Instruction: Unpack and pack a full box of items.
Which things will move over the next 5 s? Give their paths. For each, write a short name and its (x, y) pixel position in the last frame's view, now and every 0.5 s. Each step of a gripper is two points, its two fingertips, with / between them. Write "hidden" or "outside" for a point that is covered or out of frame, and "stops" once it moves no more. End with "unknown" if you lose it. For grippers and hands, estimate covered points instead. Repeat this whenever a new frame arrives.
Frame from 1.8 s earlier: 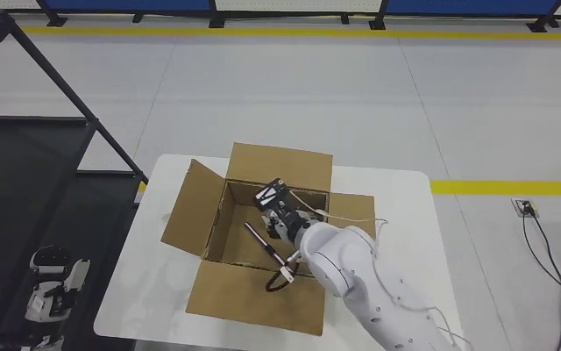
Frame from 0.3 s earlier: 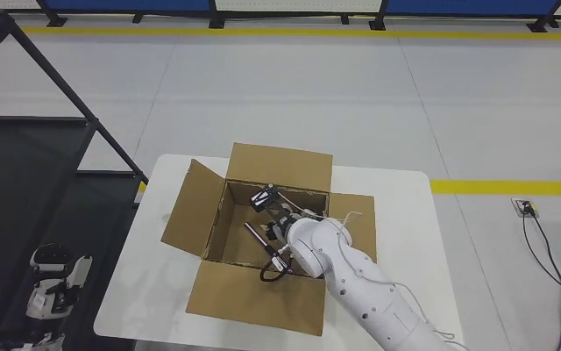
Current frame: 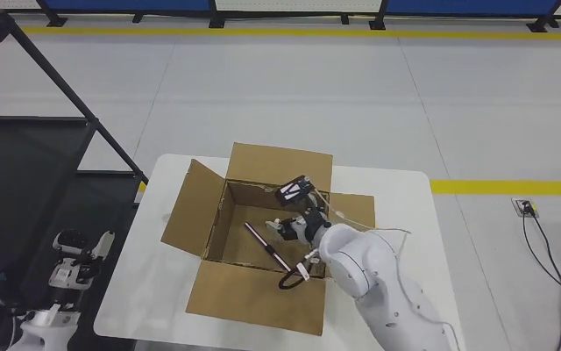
clear tape strip: (181, 221) (182, 221) (193, 222) (199, 222) stops
robot's left gripper: (71, 231)/(112, 234) (129, 212)/(173, 224) (152, 206)/(198, 228) (177, 209)/(221, 234) (183, 213)/(227, 237) (188, 216)/(232, 241) (191, 218)/(234, 242) (148, 217)/(193, 248) (148, 267)/(178, 316) (167, 258)/(194, 310) (163, 231)/(200, 274)
robot's right gripper: (264, 226)/(309, 200) (328, 222)/(370, 208) (371, 224)/(393, 227) (358, 221)/(368, 220) (338, 228)/(338, 217) (284, 245)/(298, 224) (270, 251)/(290, 230) (275, 246)/(291, 221) (277, 240)/(296, 218) (323, 179)/(341, 182) (318, 160)/(335, 173)

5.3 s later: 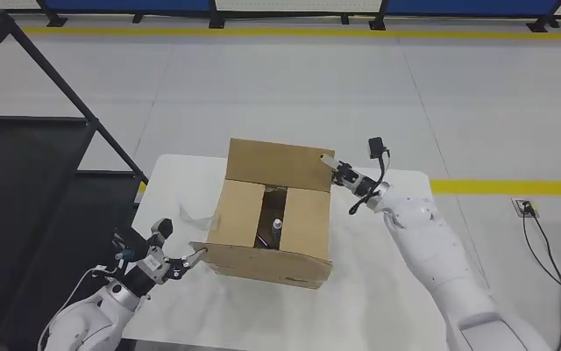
cardboard box: (270, 217) (269, 230) stops
clear tape strip: (197, 220) (197, 220) (197, 220) (197, 220) (196, 221) (194, 222) (192, 223) (194, 222) (195, 221) (183, 228) (182, 231)
robot's left gripper: (166, 218)/(208, 252) (171, 209)/(217, 235) (180, 202)/(227, 231) (183, 197)/(230, 225) (161, 191)/(212, 213) (95, 210)/(146, 212) (118, 224)/(170, 231) (157, 226)/(201, 242) (157, 214)/(201, 227) (135, 214)/(182, 232) (145, 220)/(189, 248)
robot's right gripper: (322, 156)/(328, 170) (338, 159)/(325, 172) (323, 190)/(315, 201) (313, 198)/(307, 216) (310, 209)/(306, 226) (305, 215)/(306, 226) stops

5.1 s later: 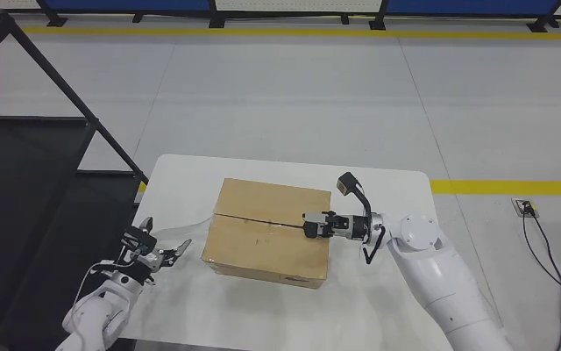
clear tape strip: (182, 231) (189, 222) (196, 213) (202, 204) (208, 203) (209, 201) (211, 199) (210, 203) (207, 206) (205, 209) (202, 213)
robot's left gripper: (147, 217)/(192, 242) (153, 209)/(201, 222) (137, 199)/(189, 204) (147, 191)/(200, 195) (160, 189)/(215, 201) (182, 189)/(235, 206) (198, 192)/(250, 214) (176, 189)/(233, 206) (91, 212)/(154, 215) (135, 215)/(184, 230) (172, 198)/(214, 213)

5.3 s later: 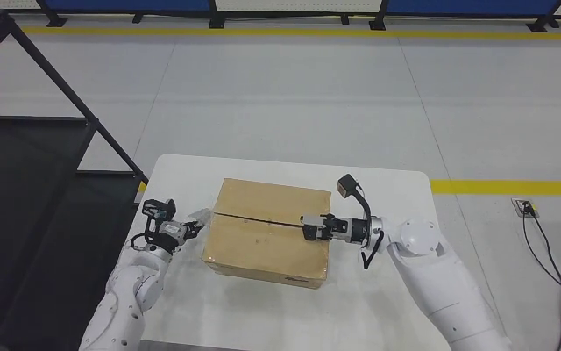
clear tape strip: (201, 216) (204, 211) (204, 200) (203, 201) (201, 203) (199, 211) (198, 213) (198, 204) stops
robot's left gripper: (169, 201)/(212, 215) (162, 201)/(205, 206) (156, 195)/(200, 194) (154, 190)/(197, 188) (154, 194)/(199, 193) (164, 204)/(208, 213) (161, 198)/(205, 201) (145, 189)/(191, 186) (138, 187)/(186, 180) (136, 187)/(186, 181) (136, 183)/(187, 176)
robot's right gripper: (302, 217)/(305, 228) (299, 217)/(302, 227) (303, 213)/(304, 223) (302, 213)/(304, 223) (304, 212)/(305, 222) (304, 206)/(304, 218) (304, 209)/(304, 220) (303, 201)/(305, 216) (304, 199)/(307, 215) (316, 201)/(310, 218) (314, 201)/(310, 222)

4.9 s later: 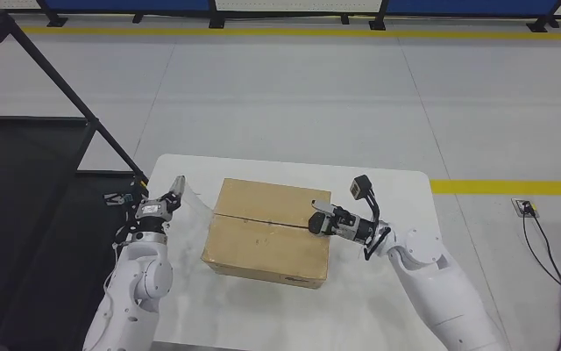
clear tape strip: (197, 202) (196, 193) (208, 191) (225, 180) (243, 186) (248, 191) (245, 192) (245, 192) (245, 192) (245, 193) (249, 196)
robot's left gripper: (135, 184)/(186, 177) (141, 177)/(194, 173) (156, 169)/(213, 171) (186, 170)/(243, 182) (209, 174)/(263, 193) (231, 184)/(280, 213) (145, 161)/(205, 176) (159, 167)/(207, 187) (192, 164)/(229, 183) (210, 166)/(243, 194) (223, 166)/(254, 196)
robot's right gripper: (314, 201)/(311, 222) (315, 201)/(311, 222) (318, 202)/(313, 222) (330, 207)/(320, 222) (339, 212)/(328, 219) (344, 211)/(333, 217) (346, 210)/(335, 216) (342, 219)/(335, 223) (363, 213)/(344, 214) (369, 213)/(348, 215) (369, 214)/(348, 216)

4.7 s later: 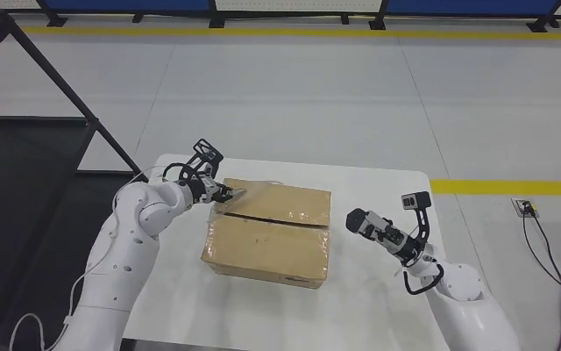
clear tape strip: (245, 194) (251, 197) (250, 198) (250, 198) (247, 198) (245, 197) (245, 197) (245, 198) (244, 199) (243, 203) (243, 206)
robot's left gripper: (215, 165)/(247, 193) (229, 168)/(257, 200) (233, 169)/(262, 202) (238, 170)/(266, 203) (232, 168)/(261, 200) (193, 162)/(228, 184) (164, 175)/(199, 191) (160, 181)/(194, 197) stops
robot's right gripper: (369, 214)/(348, 215) (368, 215)/(348, 217) (360, 211)/(341, 217) (286, 199)/(299, 202) (263, 199)/(297, 188) (251, 192)/(294, 176) (252, 187)/(298, 173) (251, 194)/(298, 174) (261, 182)/(287, 173) (259, 187)/(282, 177) (262, 191)/(281, 181)

